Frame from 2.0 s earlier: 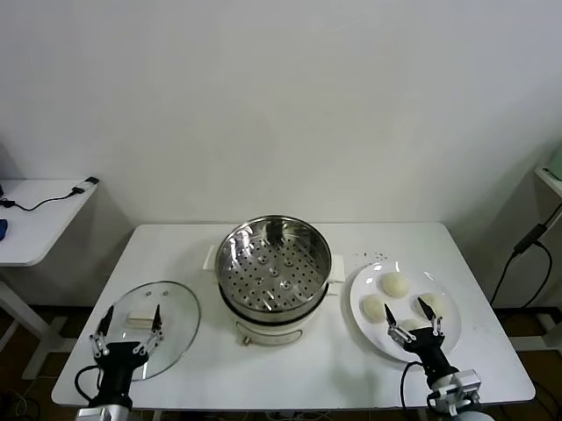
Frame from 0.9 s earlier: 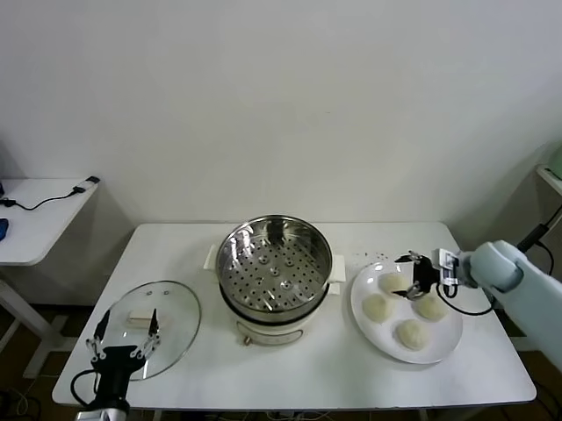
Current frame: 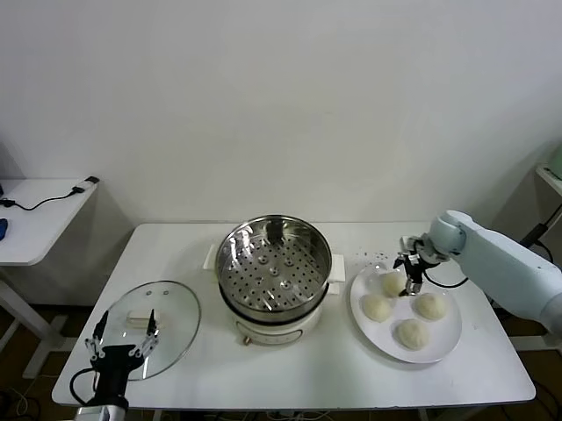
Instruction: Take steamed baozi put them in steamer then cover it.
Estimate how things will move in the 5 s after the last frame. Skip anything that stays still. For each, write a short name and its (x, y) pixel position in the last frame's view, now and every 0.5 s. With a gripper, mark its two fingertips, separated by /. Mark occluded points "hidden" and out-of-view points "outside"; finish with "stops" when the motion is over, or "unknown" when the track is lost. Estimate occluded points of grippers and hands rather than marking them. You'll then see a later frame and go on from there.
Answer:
white baozi: (394, 284) (393, 283) (385, 261) (336, 203) (284, 217) (280, 242) (278, 248) stops
robot's right gripper: (392, 271)/(397, 298) (390, 274)/(395, 296) (375, 242)/(383, 263) (310, 197)/(331, 213) (270, 223)/(296, 228) (266, 248)/(292, 249) (261, 249)/(292, 249) (274, 228)/(307, 234) (342, 213)/(361, 242) (382, 260)/(391, 291) (380, 289)/(387, 319)

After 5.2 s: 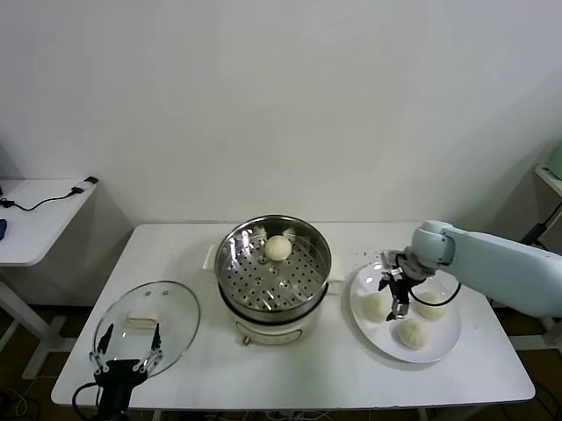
white baozi: (376, 307) (376, 307) (378, 293) (363, 222) (294, 217) (261, 245) (252, 271) stops
robot's left gripper: (114, 326)/(158, 326) (115, 329)/(159, 329) (117, 328)/(160, 329) (124, 326)/(167, 327) (127, 320)/(170, 322) (126, 320)/(169, 322) (124, 321)/(167, 323) (124, 320)/(166, 322) (126, 318)/(169, 320) (125, 319)/(168, 322) (124, 324)/(166, 326)
robot's right gripper: (377, 293)/(383, 322) (371, 296)/(376, 321) (374, 279)/(378, 302) (353, 208)/(355, 231) (279, 207)/(280, 231) (257, 242)/(260, 266) (249, 265)/(252, 289) (251, 259)/(254, 289) (296, 238)/(302, 269) (376, 260)/(385, 292) (409, 300)/(420, 333)

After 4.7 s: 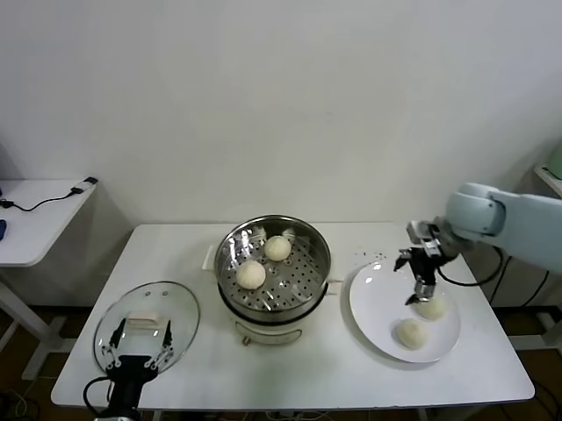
white baozi: (411, 333) (411, 333) (411, 333) (412, 329) (380, 273) (342, 231) (298, 257) (287, 286) (283, 297) stops
robot's left gripper: (127, 321)/(169, 323) (123, 326)/(166, 328) (121, 329)/(164, 330) (122, 328)/(164, 330) (122, 328)/(165, 330) (124, 329)/(166, 332) (124, 334)/(166, 337) stops
robot's right gripper: (397, 278)/(407, 311) (410, 310)/(421, 342) (407, 320)/(418, 352) (406, 317)/(415, 343) (383, 264)/(400, 286) (324, 223)/(350, 236) (277, 264)/(306, 268) (270, 298)/(299, 297) (265, 295)/(301, 293) (285, 239)/(318, 252) (366, 224)/(380, 254)

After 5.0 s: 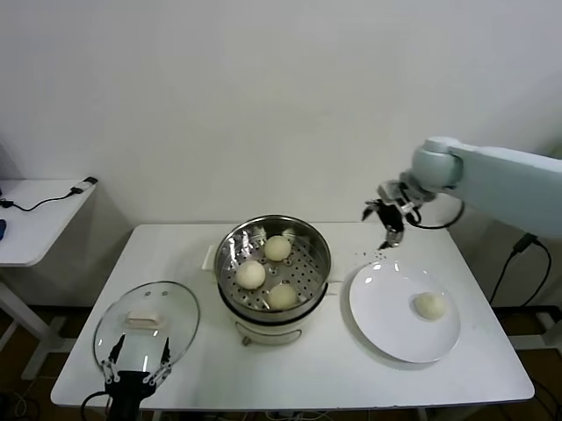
white baozi: (429, 306) (429, 306) (429, 306) (429, 305) (422, 290) (365, 245) (311, 225) (304, 256) (304, 268) stops
robot's left gripper: (126, 336)/(168, 340) (124, 339)/(166, 342) (124, 338)/(166, 342) (124, 338)/(166, 342) (125, 338)/(167, 341) (133, 335)/(175, 340) (143, 332)/(184, 337) (141, 331)/(182, 336) (142, 331)/(183, 335) (141, 331)/(182, 336) (138, 327)/(179, 332)
robot's right gripper: (366, 224)/(380, 254) (419, 271)/(428, 301) (428, 290)/(436, 319) (424, 294)/(430, 320) (417, 282)/(422, 305) (372, 220)/(375, 243) (312, 218)/(316, 241) (302, 248)/(309, 271) (302, 256)/(309, 281) (302, 251)/(310, 278) (305, 222)/(310, 252)

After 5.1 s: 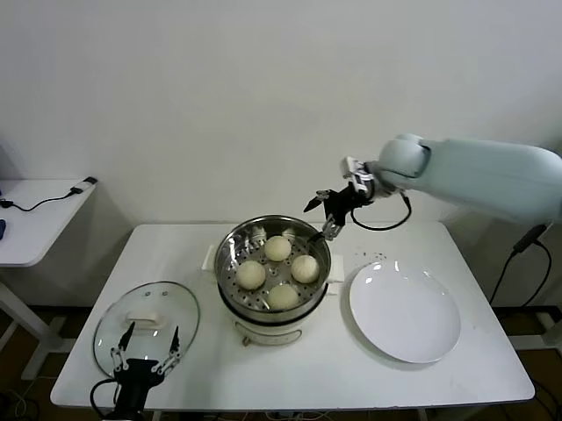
glass lid with white handle: (147, 331) (147, 331) (147, 331) (147, 331) (147, 331) (147, 331) (146, 331) (145, 331) (138, 323) (127, 295) (156, 277)
robot's left gripper: (137, 326)/(178, 330) (127, 317)/(169, 321) (116, 306)/(158, 316) (139, 296)/(153, 318) (142, 308)/(145, 330) (138, 299)/(141, 320) (138, 294)/(143, 312) (144, 301)/(146, 306) (139, 298)/(140, 300) (114, 272)/(116, 274) (148, 243)/(149, 245)
robot's right gripper: (304, 214)/(307, 245) (318, 194)/(303, 222) (360, 207)/(336, 224) (403, 240)/(376, 249) (416, 260)/(388, 267) (421, 270)/(393, 276) (422, 275)/(393, 281) (420, 279)/(392, 285) (421, 278)/(393, 285) (421, 277)/(392, 284) (417, 274)/(389, 283)

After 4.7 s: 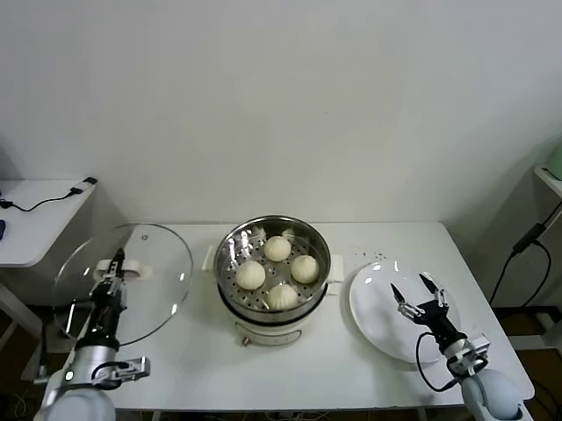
glass lid with white handle: (123, 284) (178, 272) (233, 260) (265, 257) (272, 261) stops
robot's left gripper: (116, 256)/(117, 258) (173, 236)/(174, 238) (228, 226)/(229, 228) (261, 225)/(261, 227) (268, 228)/(268, 230) (269, 232)/(269, 234) (267, 234)/(267, 236) (266, 230)/(268, 246) (249, 230)/(257, 255) (200, 241)/(224, 264) (146, 264)/(188, 274)

